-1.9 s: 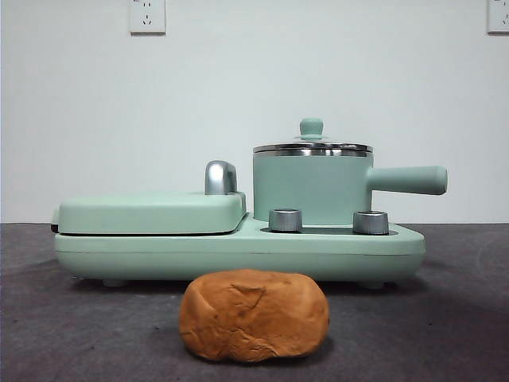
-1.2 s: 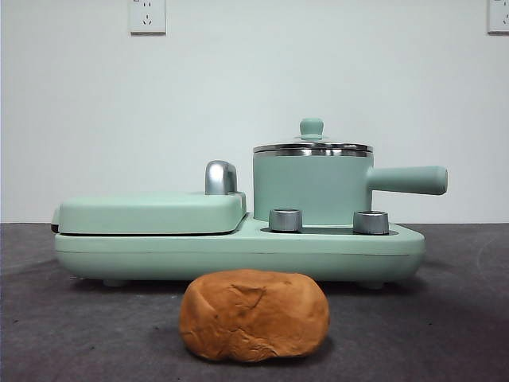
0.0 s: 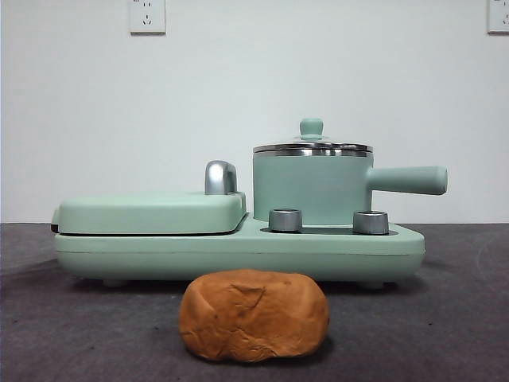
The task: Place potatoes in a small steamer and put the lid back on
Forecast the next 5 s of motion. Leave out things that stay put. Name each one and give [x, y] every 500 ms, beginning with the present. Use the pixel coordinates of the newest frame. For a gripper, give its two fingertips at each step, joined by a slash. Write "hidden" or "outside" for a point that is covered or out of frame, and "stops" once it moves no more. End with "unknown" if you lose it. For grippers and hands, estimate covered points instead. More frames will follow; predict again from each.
glass lid with green knob: [313, 139] [313, 139] [313, 139] [313, 139] [313, 139] [313, 139] [313, 139] [313, 139] [313, 139] [313, 139] [300, 70]
left gripper: outside outside outside [93, 9]/[99, 4] [136, 7]/[142, 2] [218, 45]/[235, 37] [276, 91]/[299, 82] [301, 120]/[322, 114] [318, 131]/[325, 126] [321, 131]/[325, 127] [307, 53]/[312, 48]
right gripper: outside outside outside [384, 3]/[409, 22] [383, 7]/[420, 38] [383, 7]/[421, 39] [385, 11]/[426, 41] [386, 14]/[429, 42] [386, 14]/[429, 43] [390, 18]/[433, 48] [392, 21]/[435, 50]

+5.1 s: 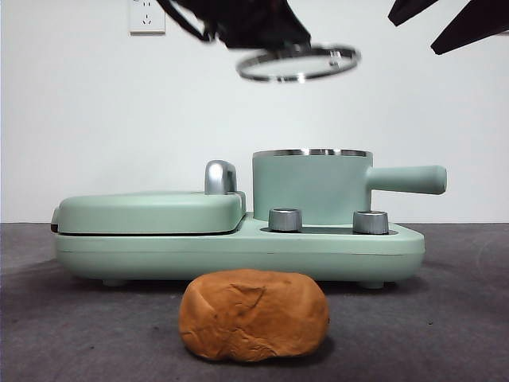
glass lid with green knob: [298, 60] [246, 37] [195, 21] [171, 14] [161, 9] [161, 8] [161, 9] [161, 10] [161, 10] [158, 13] [163, 28]
brown potato: [254, 315] [254, 315] [254, 315] [254, 315] [276, 297] [383, 178] [360, 58] [312, 142] hidden hidden hidden
left gripper: [305, 42]/[310, 37] [256, 16]/[261, 12] [210, 0]/[216, 0] outside outside outside outside outside outside outside [184, 16]/[191, 10]
right gripper: [392, 21]/[435, 50] [406, 34]/[443, 65] [384, 82]/[409, 106] [303, 221]/[331, 221] [290, 287]/[319, 273] [382, 177]/[426, 167] [353, 53]/[395, 51] [306, 141]/[336, 135] [304, 157]/[333, 151] [316, 121]/[349, 124] [373, 100]/[414, 108]

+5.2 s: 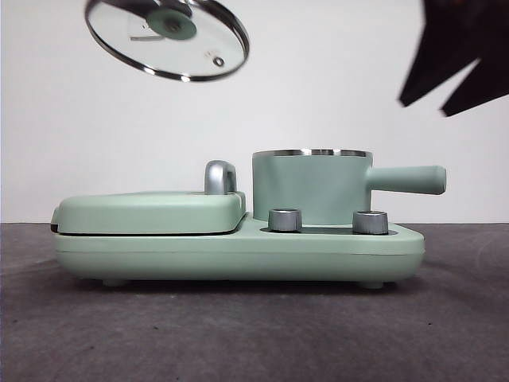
glass lid with green knob: [167, 35] [227, 56] [276, 99] [294, 117] [306, 135] [312, 135] [312, 138] stops
left gripper: [184, 16]/[191, 10] [237, 36]/[243, 31] [285, 83]/[289, 78] [302, 104]/[306, 100] [314, 124]/[318, 120] [320, 126]/[324, 122] [320, 131]/[324, 127] [306, 122]/[320, 116] [253, 86]/[293, 71] [178, 68]/[220, 34] [119, 76]/[151, 46]
right gripper: [403, 103]/[445, 112] [490, 63]/[505, 77] outside outside outside outside outside outside outside [443, 91]/[477, 108] [380, 108]/[412, 121]

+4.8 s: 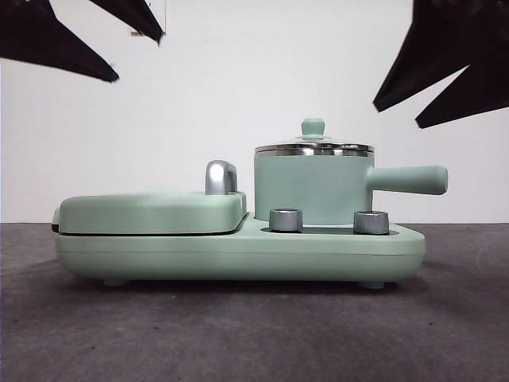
left gripper: [117, 78]/[161, 39] [123, 73]/[135, 59] [117, 70]/[122, 62] [2, 106]/[6, 99] outside outside outside outside outside outside outside
right gripper: [377, 107]/[419, 124] [386, 109]/[399, 116] [389, 109]/[395, 115] [389, 109]/[395, 114] [387, 106]/[393, 113] [387, 106]/[393, 112] [482, 130]/[485, 136] outside outside outside outside

